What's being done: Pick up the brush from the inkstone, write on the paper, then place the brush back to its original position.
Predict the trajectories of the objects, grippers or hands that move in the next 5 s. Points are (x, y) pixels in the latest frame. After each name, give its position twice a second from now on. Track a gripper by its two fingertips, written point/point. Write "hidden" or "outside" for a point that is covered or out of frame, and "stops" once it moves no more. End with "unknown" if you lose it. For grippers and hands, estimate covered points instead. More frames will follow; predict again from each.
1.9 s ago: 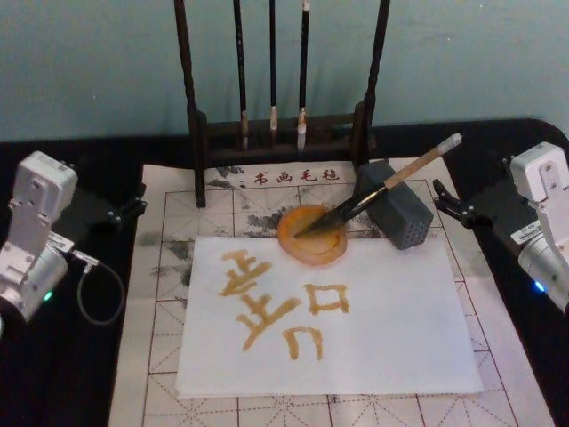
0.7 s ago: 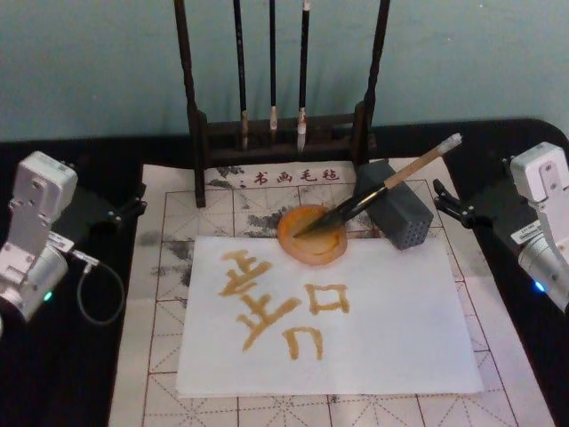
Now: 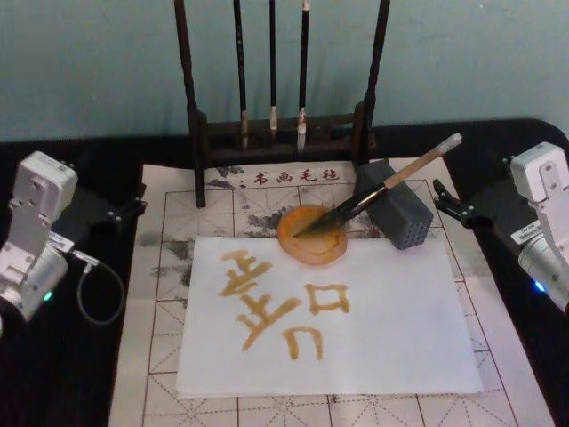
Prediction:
robot's right gripper: (438, 181)/(489, 152) (439, 182)/(491, 154) (437, 188)/(486, 172) (430, 170)/(471, 177) (411, 160)/(447, 174) (405, 149)/(435, 172) (406, 141)/(431, 170) (404, 140)/(428, 170) (404, 140)/(428, 170) (408, 145)/(423, 164) (414, 153)/(419, 159)

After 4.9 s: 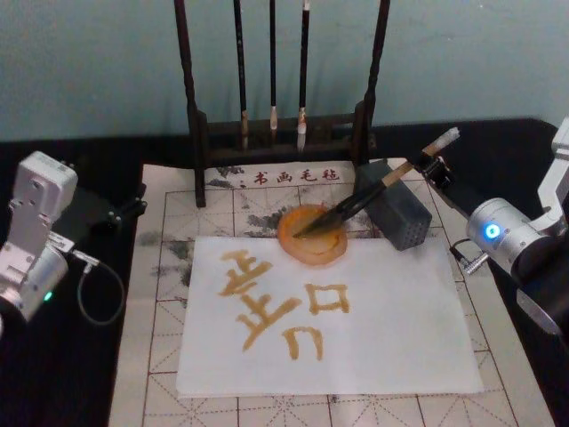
large calligraphy brush with wooden handle: (376, 188) (377, 183) (378, 179) (383, 171) (389, 165) (394, 161) (385, 184) (377, 207) (368, 229) (360, 246) (352, 264)
robot's right gripper: (413, 152)/(419, 159) (414, 153)/(419, 159) (415, 146)/(419, 152) (418, 133)/(423, 137) (419, 127)/(427, 129) (423, 122)/(431, 123) (423, 117)/(432, 117) (405, 146)/(412, 141) (387, 196)/(394, 188) (372, 240)/(377, 230) (362, 250)/(367, 240)

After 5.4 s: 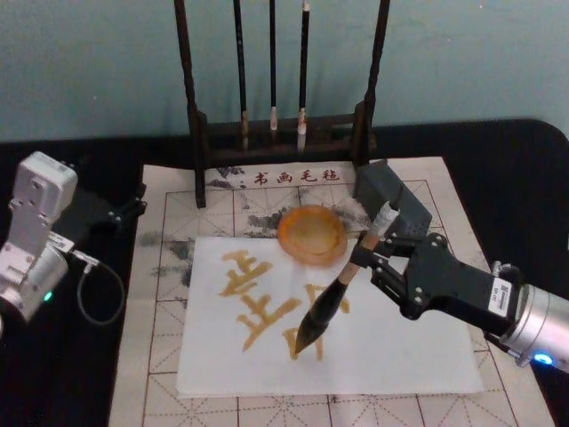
large calligraphy brush with wooden handle: (346, 278) (347, 282) (348, 285) (352, 288) (361, 288) (370, 283) (378, 258) (387, 210) (396, 163) (391, 161) (384, 170)
robot's right gripper: (357, 248)/(362, 237) (353, 250)/(358, 240) (353, 258)/(358, 247) (362, 259)/(368, 248) (373, 258)/(378, 247) (380, 260)/(385, 248) (398, 223)/(404, 213) (427, 137)/(433, 134) (435, 108)/(441, 111) (423, 122)/(429, 128) (420, 135)/(425, 141)

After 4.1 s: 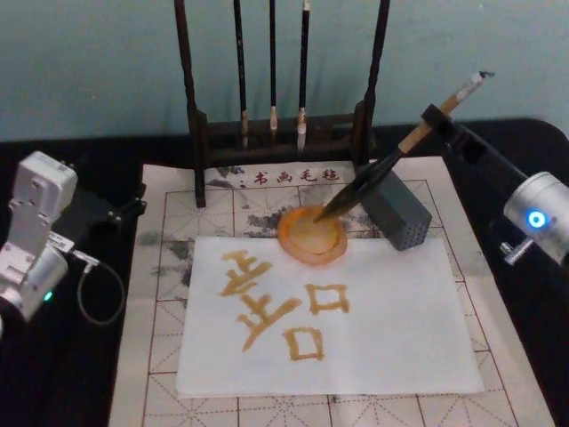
large calligraphy brush with wooden handle: (397, 153) (390, 163) (382, 172) (376, 180) (373, 182) (374, 183) (375, 186) stops
robot's right gripper: (432, 110)/(438, 114) (423, 124)/(428, 130) (419, 137)/(424, 144) (412, 145)/(417, 152) (411, 148)/(416, 154) (411, 148)/(416, 154) (406, 142)/(419, 158) (400, 134)/(425, 165) (400, 135)/(427, 169) (415, 152)/(446, 179) (408, 186)/(452, 186)

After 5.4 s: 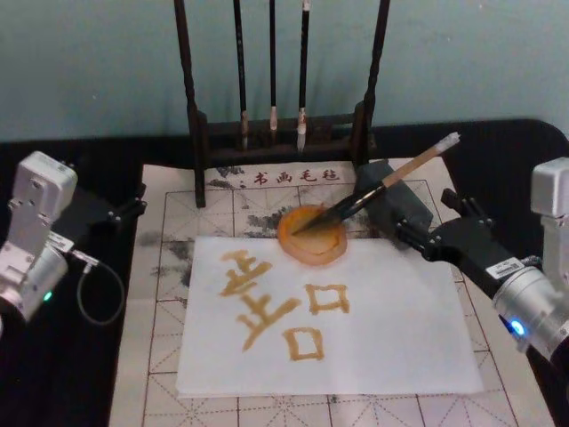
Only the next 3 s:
robot's right gripper: (397, 209)/(447, 192) (385, 229)/(434, 204) stops

